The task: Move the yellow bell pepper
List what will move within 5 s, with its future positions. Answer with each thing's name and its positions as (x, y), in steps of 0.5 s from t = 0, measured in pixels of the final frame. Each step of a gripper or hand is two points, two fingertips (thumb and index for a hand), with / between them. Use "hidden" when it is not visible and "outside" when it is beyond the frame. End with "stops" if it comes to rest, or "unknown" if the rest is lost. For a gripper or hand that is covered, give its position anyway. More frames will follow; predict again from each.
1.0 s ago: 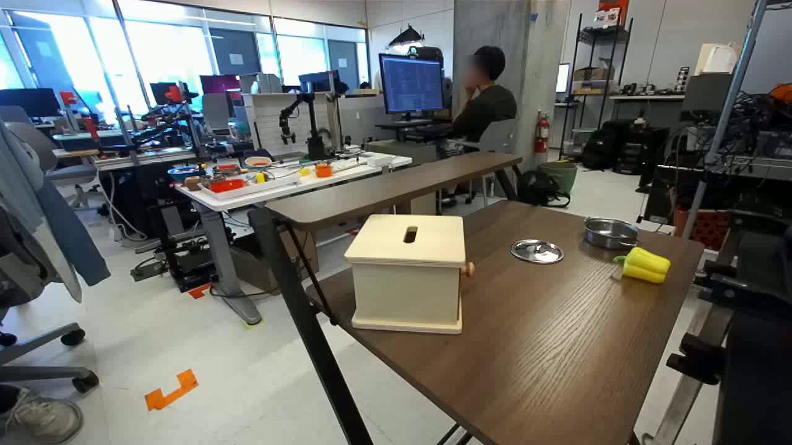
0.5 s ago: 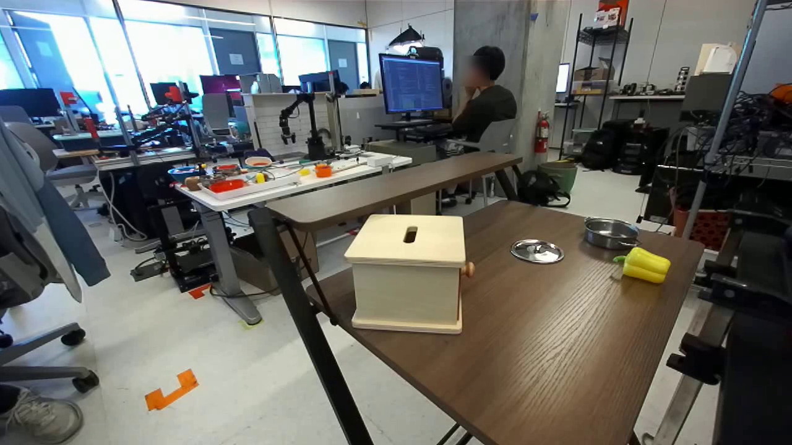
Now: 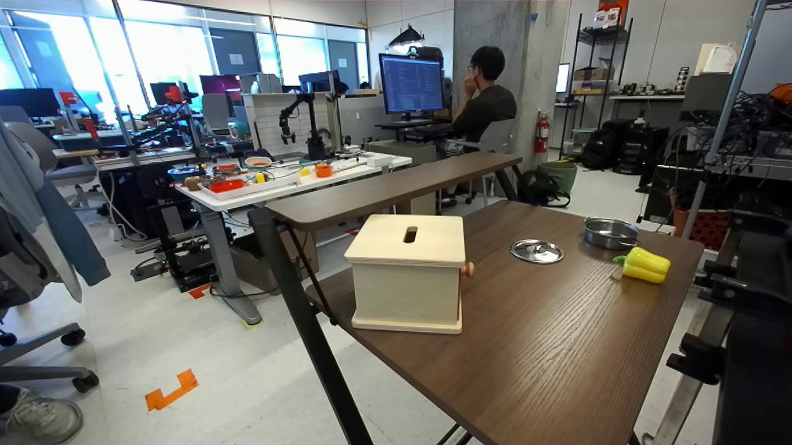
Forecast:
yellow bell pepper: (643, 265) (643, 265) (643, 265) (643, 265) (643, 265) (643, 265) (643, 265) (636, 264) (609, 247) (565, 225) (530, 229)
human hand: outside outside outside outside outside outside outside outside outside (755, 122)/(738, 133) (735, 140)/(718, 151)
gripper: outside (755, 76)/(724, 59) (703, 182)/(669, 188) (678, 226)/(646, 238) (660, 235)/(632, 251) (663, 247)/(634, 264) (653, 257)/(627, 274) (639, 267)/(624, 277) (610, 250)/(592, 258) (564, 217)/(543, 222) (533, 231)/(511, 235)

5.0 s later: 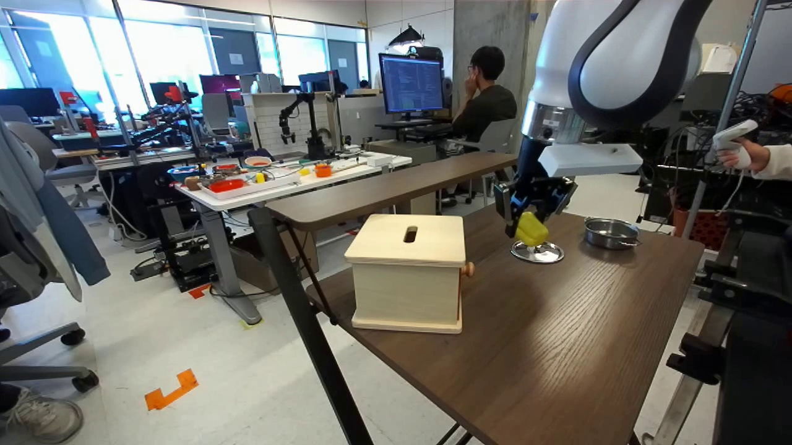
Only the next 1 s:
yellow bell pepper: (530, 229) (511, 241) (505, 246)
human hand: (735, 140)/(718, 151) (734, 143)/(717, 155) (757, 120)/(739, 132)
gripper: (533, 231)/(511, 235) (515, 243)/(493, 246) (522, 243)/(482, 248)

